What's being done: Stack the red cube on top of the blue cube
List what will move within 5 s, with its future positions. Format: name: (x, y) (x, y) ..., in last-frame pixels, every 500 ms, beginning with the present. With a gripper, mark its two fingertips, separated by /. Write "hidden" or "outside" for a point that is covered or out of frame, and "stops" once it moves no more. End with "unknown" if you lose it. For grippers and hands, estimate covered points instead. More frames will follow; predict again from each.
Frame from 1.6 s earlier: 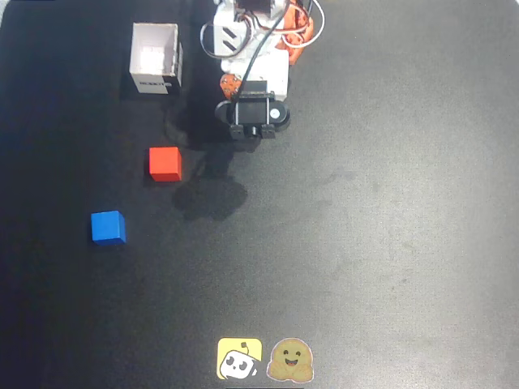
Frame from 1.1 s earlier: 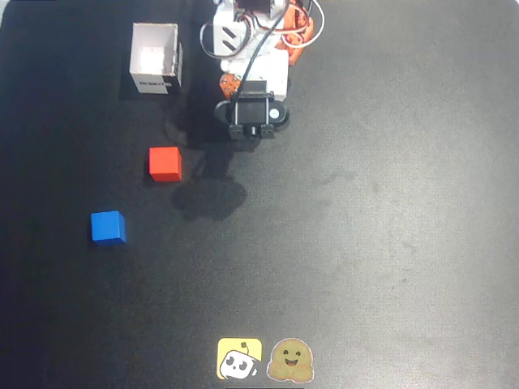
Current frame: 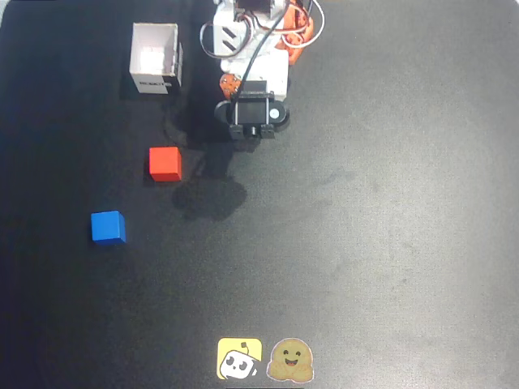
gripper: (257, 129)/(257, 129) (257, 127)/(257, 127) (257, 150)/(257, 150) (256, 175)/(255, 175) (195, 167)/(195, 167) (159, 155)/(159, 155) (162, 156)/(161, 155) (180, 162)/(157, 153) (186, 169)/(162, 160) (186, 171)/(169, 164) (175, 169)/(160, 163)

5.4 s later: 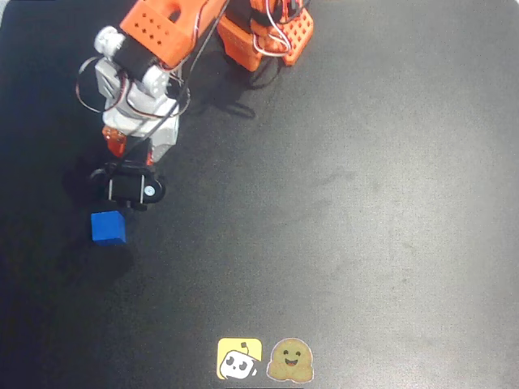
red cube: (136, 154) (116, 155) (104, 165) (104, 194) (102, 208) stops
gripper: (152, 160)/(135, 156) (127, 161)/(109, 158) (120, 167)/(102, 163) (124, 205)/(106, 201) (117, 215)/(99, 210) (118, 215)/(101, 210) (118, 214)/(100, 209) (115, 215)/(98, 209) (116, 215)/(99, 209) (116, 216)/(99, 210) (122, 212)/(105, 206)

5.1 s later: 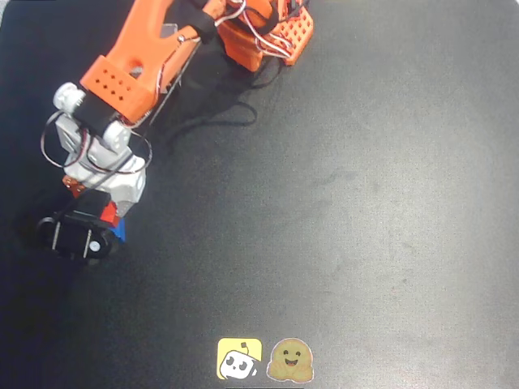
red cube: (103, 208) (104, 207) (111, 198) (109, 198) (110, 196) (102, 194) (94, 209) (94, 227) (97, 232) (102, 234) (103, 234)
gripper: (122, 210)/(105, 204) (124, 208)/(103, 200) (125, 206)/(96, 196) (127, 203)/(99, 193) (121, 207)/(105, 201) (121, 195)/(105, 189) (95, 217)/(78, 211) (105, 236)/(88, 230) (107, 241)/(89, 235) (111, 241)/(93, 235) (114, 242)/(96, 237)

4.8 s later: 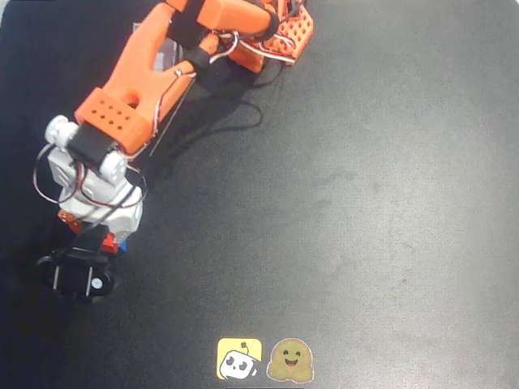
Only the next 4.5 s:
gripper: (113, 242)/(95, 236) (113, 243)/(96, 238) (112, 245)/(94, 239) (111, 245)/(85, 236) (101, 246)/(68, 235) (133, 253)/(101, 244) (180, 229)/(178, 229) (243, 216)/(242, 216) (260, 199)/(260, 199) (264, 148)/(264, 148)

